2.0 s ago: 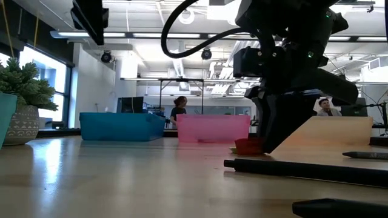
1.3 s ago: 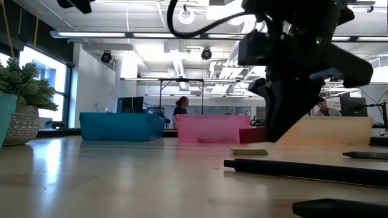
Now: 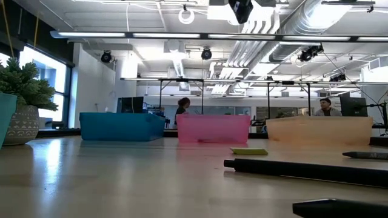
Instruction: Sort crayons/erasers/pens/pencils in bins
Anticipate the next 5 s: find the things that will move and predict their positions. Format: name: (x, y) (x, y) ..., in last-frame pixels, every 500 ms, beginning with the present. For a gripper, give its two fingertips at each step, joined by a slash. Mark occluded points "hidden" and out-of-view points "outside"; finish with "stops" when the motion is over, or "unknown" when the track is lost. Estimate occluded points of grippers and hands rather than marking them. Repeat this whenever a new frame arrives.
red eraser: hidden hidden hidden hidden (129, 4) (8, 8) hidden hidden hidden hidden hidden
robot's left gripper: outside outside outside outside (136, 8)/(135, 7) outside outside outside outside outside outside
robot's right gripper: outside outside outside outside (234, 40)/(232, 55) (294, 78)/(287, 88) (342, 96)/(328, 102) (375, 130)/(356, 130) (381, 150)/(364, 146) (381, 152)/(365, 148) (273, 70)/(269, 79)

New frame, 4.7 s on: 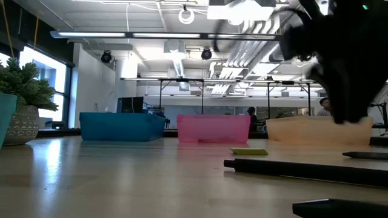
dark gray crayon: (369, 156) (369, 156) (369, 156) (369, 156) (368, 155) (367, 155) (361, 153) (300, 119) (240, 88) (218, 82) (220, 100)
robot's left gripper: outside outside outside outside outside outside outside outside (53, 18)/(43, 10) (96, 38)/(94, 36) (130, 44)/(130, 42)
robot's right gripper: (351, 125)/(339, 125) (218, 32)/(220, 47) (300, 96)/(296, 100) (387, 145)/(370, 142) outside outside (379, 159)/(379, 159) (313, 129)/(313, 129) (231, 84)/(231, 84) (215, 82)/(215, 82) (220, 99)/(220, 100)

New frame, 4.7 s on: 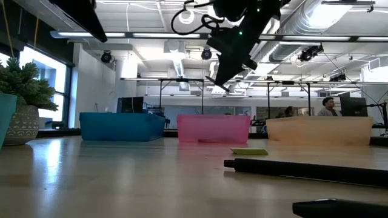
dark gray crayon: (218, 84) (222, 107) (222, 125) (215, 140) stops
black click pen: (315, 172) (315, 172) (315, 172) (315, 172) (315, 172) (315, 172) (315, 172) (315, 172) (315, 172) (317, 171) (323, 159)
robot's left gripper: (105, 43)/(104, 42) (142, 41)/(142, 38) (157, 38)/(157, 32) (156, 40)/(157, 29) (130, 59)/(130, 52) stops
robot's right gripper: (217, 85)/(217, 85) (221, 108)/(221, 108) (219, 122)/(221, 122) (210, 108)/(215, 110) (220, 94)/(225, 97) (251, 82)/(254, 88) (293, 73)/(291, 86) (377, 119)/(363, 129) outside/(387, 172) outside (385, 191)/(383, 188)

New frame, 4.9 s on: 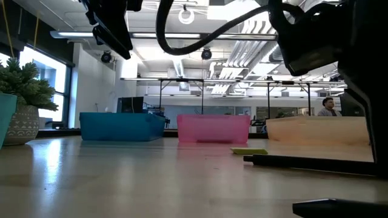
black click pen: (326, 165) (310, 135) (294, 105) (278, 74) hidden hidden hidden hidden hidden hidden (158, 46)
robot's left gripper: (130, 59)/(132, 52) (118, 64)/(117, 55) (114, 49)/(107, 36) (105, 32)/(91, 12) outside outside outside outside outside outside (163, 49)/(163, 48)
robot's right gripper: outside (369, 185)/(369, 185) (350, 165)/(349, 165) (294, 83)/(294, 83) outside outside outside outside outside outside (206, 9)/(210, 13)

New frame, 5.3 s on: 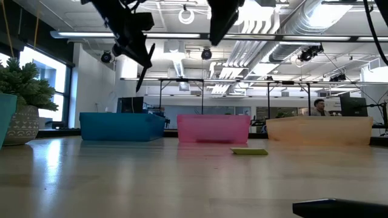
yellow-green eraser: (249, 151) (249, 151) (249, 151) (249, 151) (249, 151) (247, 151) (244, 152) (227, 130) (193, 78) (173, 42) (170, 38)
robot's left gripper: (150, 65)/(150, 65) (142, 92)/(142, 92) (140, 100)/(143, 99) (134, 92)/(139, 90) (129, 47)/(131, 37) (120, 25)/(120, 10) (100, 5)/outside outside (78, 39)/(76, 15) (128, 43)/(133, 17) (157, 48)/(164, 22)
robot's right gripper: (213, 42)/(215, 45) (216, 83)/(216, 87) (231, 112)/(229, 118) (232, 119)/(227, 120) (258, 149)/(252, 147) (256, 157)/(250, 153) (256, 160)/(254, 159) (245, 142)/(243, 142) (198, 70)/(199, 73) (179, 41)/(181, 43) (178, 40)/(180, 42)

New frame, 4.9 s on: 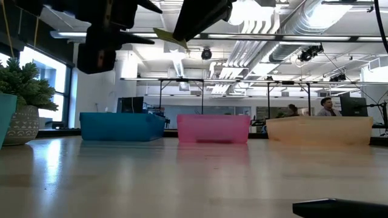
yellow-green eraser: (171, 39) (167, 36) (164, 33) (128, 27) (62, 17) hidden hidden hidden hidden hidden hidden
robot's left gripper: (155, 45)/(161, 18) (163, 42)/(167, 25) (165, 35)/(165, 34) (142, 36)/(142, 35) (37, 24)/(37, 23) outside outside outside outside outside outside
robot's right gripper: (179, 40)/(181, 42) (175, 38)/(177, 40) (173, 36)/(175, 38) (180, 12)/(188, 33) outside/(228, 12) outside/(307, 17) outside outside outside outside outside

